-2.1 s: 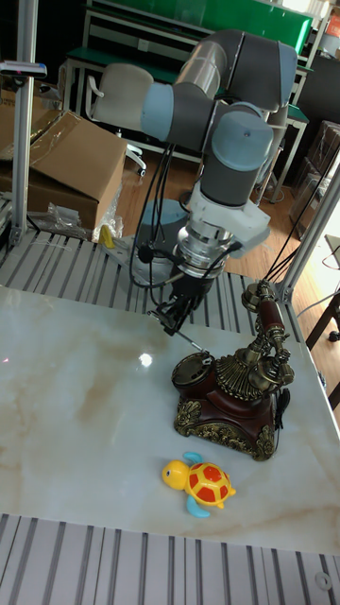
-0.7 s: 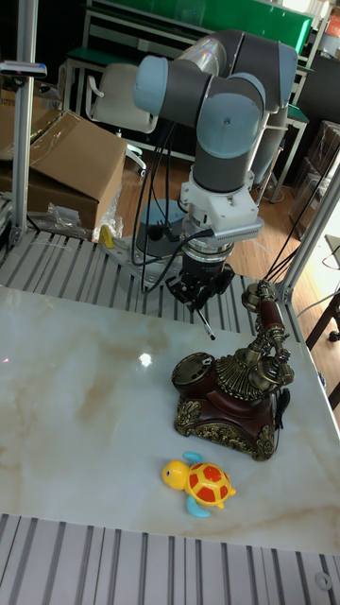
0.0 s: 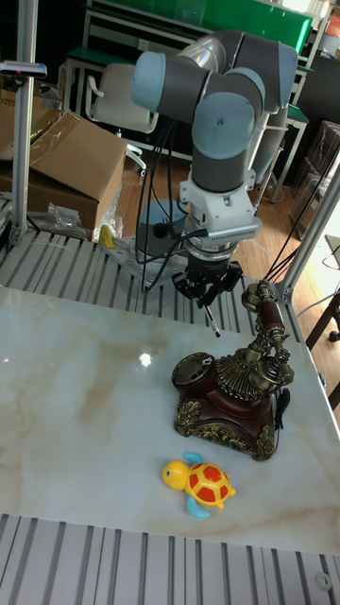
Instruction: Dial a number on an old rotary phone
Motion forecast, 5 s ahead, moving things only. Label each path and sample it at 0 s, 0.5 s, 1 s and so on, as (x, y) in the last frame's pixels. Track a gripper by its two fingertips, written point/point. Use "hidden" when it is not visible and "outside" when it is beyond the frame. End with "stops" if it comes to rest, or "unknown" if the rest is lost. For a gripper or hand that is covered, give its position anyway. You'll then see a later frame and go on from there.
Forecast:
clear pen with black ends: (207, 310) (200, 312) (194, 313) (192, 312) (191, 311) (190, 310) (192, 313) (195, 318) (197, 324) (199, 328) (199, 331)
black two-finger gripper: (201, 306)/(207, 304) (193, 307)/(200, 305) (187, 308)/(193, 306) (186, 307)/(193, 305) (185, 306)/(192, 304) (185, 305)/(192, 304) (187, 308)/(194, 307) (189, 313)/(197, 312) (192, 318)/(199, 317) (193, 323)/(201, 322) (193, 326)/(200, 325)

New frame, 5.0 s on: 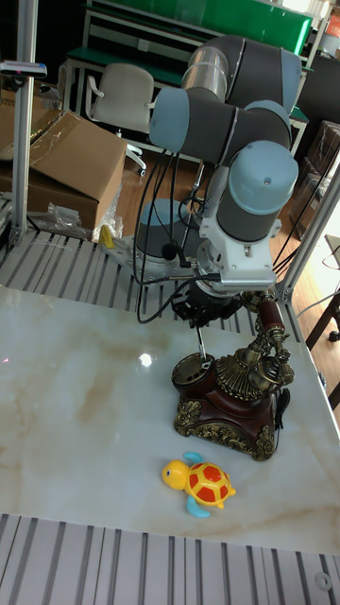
clear pen with black ends: (199, 331) (200, 331) (200, 330) (201, 330) (201, 330) (199, 334) (197, 338) (195, 341) (194, 343) (190, 343) (183, 340)
black two-finger gripper: (193, 326)/(200, 325) (194, 326)/(201, 325) (194, 325)/(202, 324) (195, 325)/(202, 324) (195, 325)/(202, 324) (193, 330)/(201, 328) (191, 334)/(199, 333) (189, 337)/(197, 336) (188, 340)/(196, 339) (184, 340)/(192, 338) (176, 337)/(183, 335)

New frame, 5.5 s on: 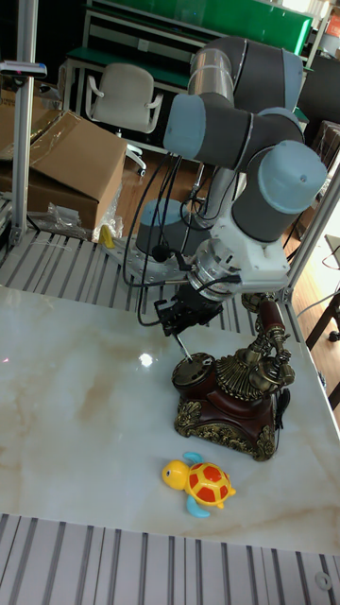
clear pen with black ends: (176, 337) (181, 342) (186, 346) (196, 353) (213, 361) (228, 367) (240, 371) (238, 371) (231, 370) (218, 366) (205, 363)
antique rotary phone: (237, 384) (237, 384) (237, 384) (238, 384) (238, 384) (242, 384) (246, 383) (245, 383) (243, 383) (240, 384) (238, 384)
black two-finger gripper: (168, 334)/(175, 332) (172, 340)/(179, 338) (177, 346)/(182, 343) (186, 353)/(191, 350) (203, 362)/(208, 358) (218, 367)/(223, 364) (230, 371)/(235, 367) (226, 371)/(231, 368) (219, 370)/(224, 367) (207, 367)/(211, 363) (194, 364)/(198, 360)

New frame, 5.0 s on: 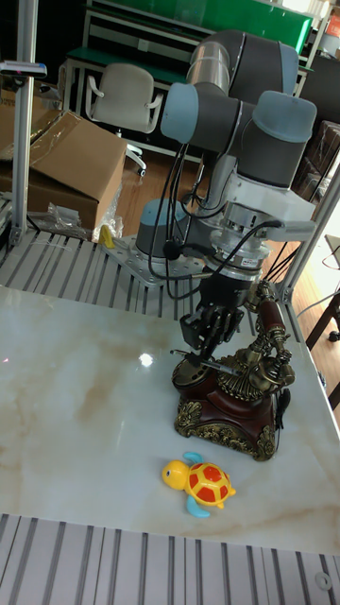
clear pen with black ends: (205, 363) (185, 356) (170, 352) (154, 350) (158, 357) (153, 354) (147, 350) (145, 347) (152, 346) (155, 350) (159, 355)
black two-finger gripper: (194, 364)/(198, 360) (174, 357)/(177, 353) (159, 354)/(162, 349) (142, 351)/(144, 347) (147, 359)/(149, 355) (142, 356)/(144, 351) (136, 352)/(138, 347) (134, 349)/(137, 345) (141, 349)/(143, 344) (145, 353)/(147, 349) (149, 358)/(150, 354)

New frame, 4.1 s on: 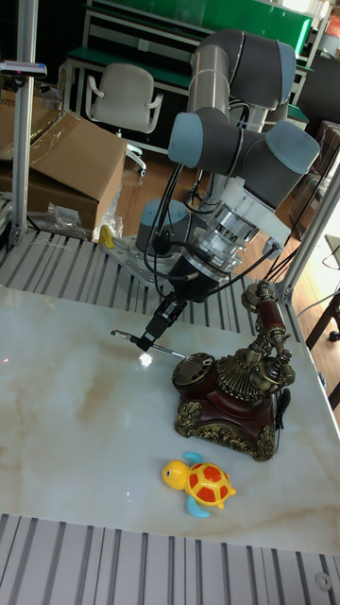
clear pen with black ends: (152, 346) (156, 351) (161, 356) (169, 358) (168, 357) (162, 355) (156, 352) (164, 354) (167, 356) stops
black two-finger gripper: (141, 349)/(143, 344) (146, 354)/(147, 350) (151, 359)/(152, 354) (159, 361)/(160, 356) (159, 360)/(160, 355) (153, 358)/(154, 353) (147, 356)/(148, 351) (155, 358)/(155, 353) (157, 360)/(156, 355) stops

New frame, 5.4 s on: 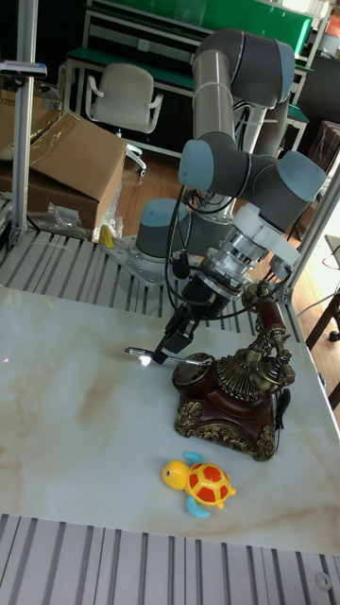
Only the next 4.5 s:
clear pen with black ends: (166, 357) (167, 357) (167, 357) (166, 360) (166, 364) (167, 363) (169, 359) (170, 355) (175, 355) (181, 357)
black two-finger gripper: (157, 362)/(156, 357) (157, 362)/(156, 357) (158, 362)/(157, 357) (158, 365)/(157, 361) (158, 369)/(156, 365) (159, 369)/(157, 364) (161, 365)/(159, 360) (163, 361)/(161, 357) (167, 362)/(166, 357) (172, 364)/(172, 359)

